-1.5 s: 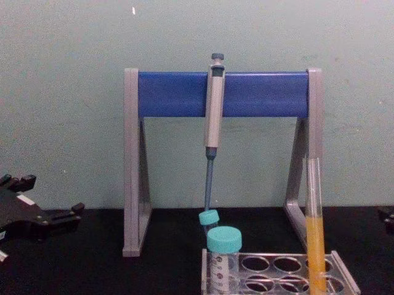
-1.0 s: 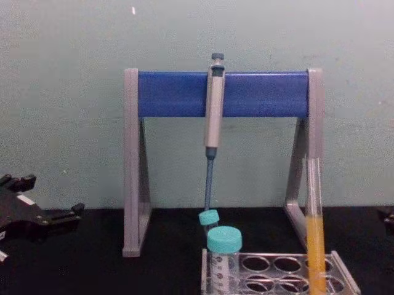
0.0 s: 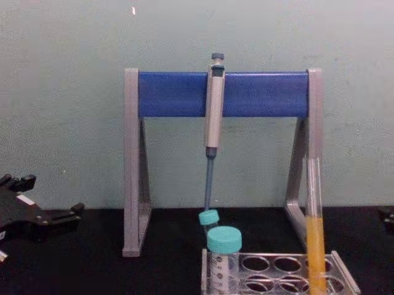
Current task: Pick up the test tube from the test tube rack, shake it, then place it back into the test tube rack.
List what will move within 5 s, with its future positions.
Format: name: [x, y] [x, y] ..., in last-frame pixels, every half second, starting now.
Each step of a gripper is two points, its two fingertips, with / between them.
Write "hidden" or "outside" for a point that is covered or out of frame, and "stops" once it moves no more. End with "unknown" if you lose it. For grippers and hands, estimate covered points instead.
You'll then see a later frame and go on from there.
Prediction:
robot's right gripper: [384, 212]/outside [384, 212]/outside [384, 212]/outside [384, 212]/outside [382, 215]/outside [368, 226]/outside [330, 232]/[368, 212] [290, 224]/[328, 208] [280, 222]/[319, 208] [280, 221]/[319, 208] [283, 219]/[314, 209]

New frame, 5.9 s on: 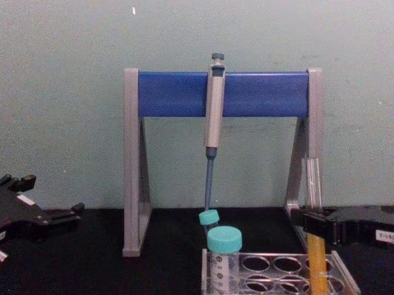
glass test tube with orange liquid: [316, 232] [316, 229] [319, 212] [323, 178] [315, 158] [307, 144] [309, 144] [328, 153] [290, 158] [297, 147] [314, 146]
robot's right gripper: [296, 215]/[305, 212] [295, 213]/[305, 210] [299, 190]/[308, 187] [307, 152]/[317, 149] [296, 126]/[306, 122] [283, 125]/[293, 122] [289, 121]/[299, 118] [317, 137]/[327, 133] [267, 142]/[276, 139] [278, 124]/[288, 121] [294, 126]/[304, 123]

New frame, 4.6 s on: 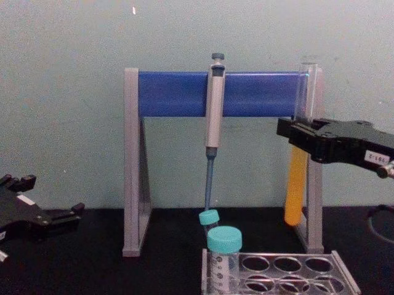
glass test tube with orange liquid: [300, 144] [318, 146] [305, 161] [280, 160] [292, 145] [306, 150] [309, 158] [311, 166] [291, 155] [288, 149] [300, 147]
robot's right gripper: [283, 125]/[293, 122] [300, 127]/[310, 124] [313, 143]/[323, 139] [261, 136]/[270, 134] [278, 124]/[288, 122] [288, 125]/[298, 123] [309, 129]/[319, 126] [301, 146]/[311, 142] [258, 135]/[267, 132] [287, 125]/[296, 122] [294, 126]/[303, 124]

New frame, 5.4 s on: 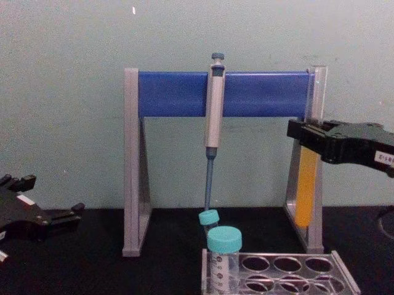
glass test tube with orange liquid: [310, 146] [310, 146] [318, 152] [324, 168] [328, 181] [326, 187] [325, 194] [323, 208] [323, 217] [319, 229] [318, 231]
robot's right gripper: [293, 126]/[303, 124] [293, 126]/[303, 123] [300, 132]/[310, 129] [309, 151]/[319, 148] [309, 160]/[319, 157] [309, 165]/[320, 161] [306, 173]/[316, 170] [303, 186]/[313, 182] [303, 196]/[313, 192] [300, 211]/[310, 207] [301, 219]/[311, 215]

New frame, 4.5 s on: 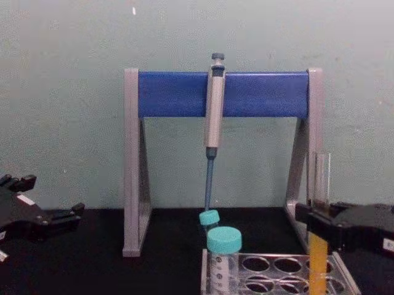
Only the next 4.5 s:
robot's right gripper: [300, 211]/[310, 207] [301, 219]/[311, 215] [301, 219]/[312, 215] [289, 222]/[319, 211] [284, 225]/[326, 209] [312, 240]/[355, 221] [365, 237]/outside [372, 266]/outside [363, 280]/outside [363, 279]/outside

